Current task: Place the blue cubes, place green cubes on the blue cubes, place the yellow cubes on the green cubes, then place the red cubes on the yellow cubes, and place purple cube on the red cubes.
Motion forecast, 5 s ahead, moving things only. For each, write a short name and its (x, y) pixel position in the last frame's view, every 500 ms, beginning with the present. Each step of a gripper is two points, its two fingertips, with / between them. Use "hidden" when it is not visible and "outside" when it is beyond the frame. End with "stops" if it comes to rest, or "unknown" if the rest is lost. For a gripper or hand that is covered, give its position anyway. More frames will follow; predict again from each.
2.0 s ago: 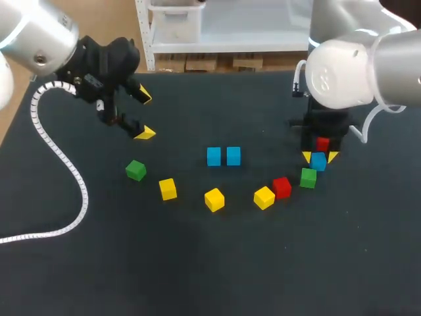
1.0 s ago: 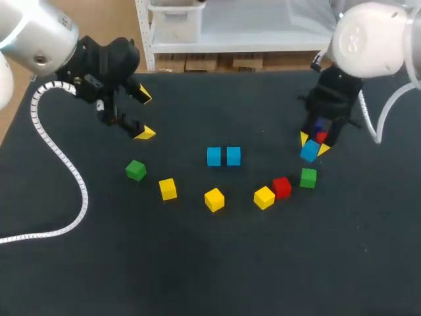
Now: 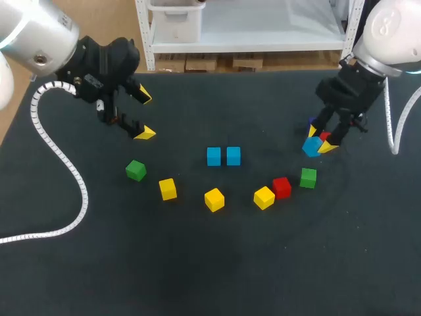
light blue cube: (313, 147) (295, 145) (273, 151) (260, 155) (258, 154) (256, 154) (254, 155) stops
robot's right gripper: (319, 151)/(312, 142) (298, 150)/(293, 141) (278, 155)/(277, 144) (260, 157)/(260, 146) (261, 156)/(260, 146) (261, 159)/(260, 149) (258, 160)/(257, 150) stops

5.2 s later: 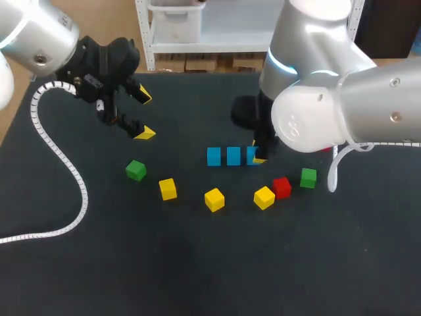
robot's right gripper: (258, 161)/(257, 151) (258, 161)/(257, 151) (257, 161)/(256, 151) (257, 161)/(256, 151) (258, 163)/(256, 147) (264, 156)/(261, 127) (280, 159)/(275, 128) (283, 161)/(277, 130) (275, 165)/(261, 132) (271, 178)/(248, 147) (265, 190)/(240, 160)

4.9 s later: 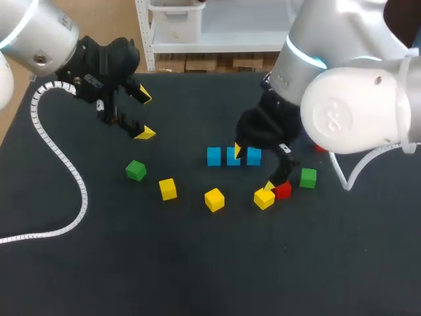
green cube: (308, 178) (308, 178) (308, 178) (308, 178) (308, 178) (308, 178) (307, 174) (292, 159) (276, 143) (256, 138) (248, 142)
robot's right gripper: (265, 188)/(240, 157) (275, 191)/(254, 159) (306, 191)/(300, 156) (317, 192)/(319, 159) (315, 189)/(318, 157) (310, 190)/(312, 159) (308, 182)/(309, 165) (306, 171)/(307, 160) (282, 148)/(281, 137) (255, 142)/(254, 132) (248, 147)/(249, 136)

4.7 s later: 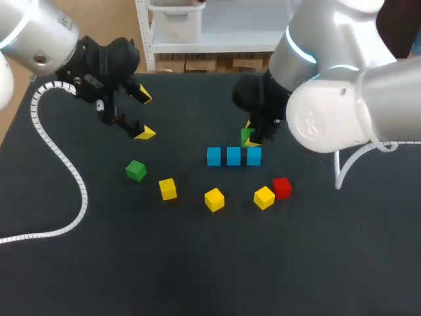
green cube: (248, 138) (247, 144) stops
robot's right gripper: (250, 143)/(250, 132) (249, 150)/(250, 139) (246, 151)/(247, 140) stops

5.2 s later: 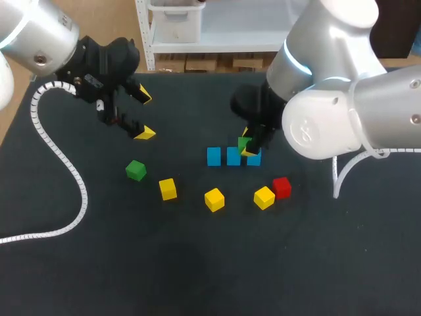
robot's left gripper: (147, 100)/(150, 133) (147, 100)/(150, 133) (147, 100)/(150, 133) (147, 100)/(150, 133) (147, 100)/(150, 133) (147, 100)/(150, 133) (147, 100)/(150, 133) (147, 101)/(149, 134) (137, 118)/(120, 155) (142, 140)/(119, 172) (142, 150)/(119, 180)
robot's right gripper: (246, 153)/(247, 139) (249, 156)/(251, 126) (277, 158)/(283, 128) (308, 175)/(315, 146) (332, 188)/(337, 157) (340, 189)/(348, 157) (345, 185)/(350, 153) stops

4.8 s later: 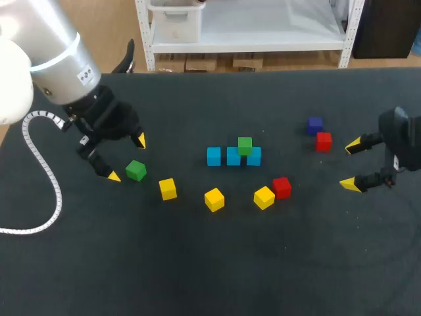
green cube: (136, 171) (136, 171) (136, 171) (136, 171) (137, 169) (149, 156) (179, 146) (208, 142) (218, 143) stops
robot's left gripper: (142, 146)/(119, 177) (142, 155)/(118, 184) (144, 153)/(120, 180) (142, 157)/(123, 178) (139, 163)/(131, 172) (145, 149)/(142, 159) (174, 137)/(175, 148) (205, 133)/(204, 144) (214, 135)/(213, 145) (217, 137)/(216, 147) (218, 138)/(218, 148)

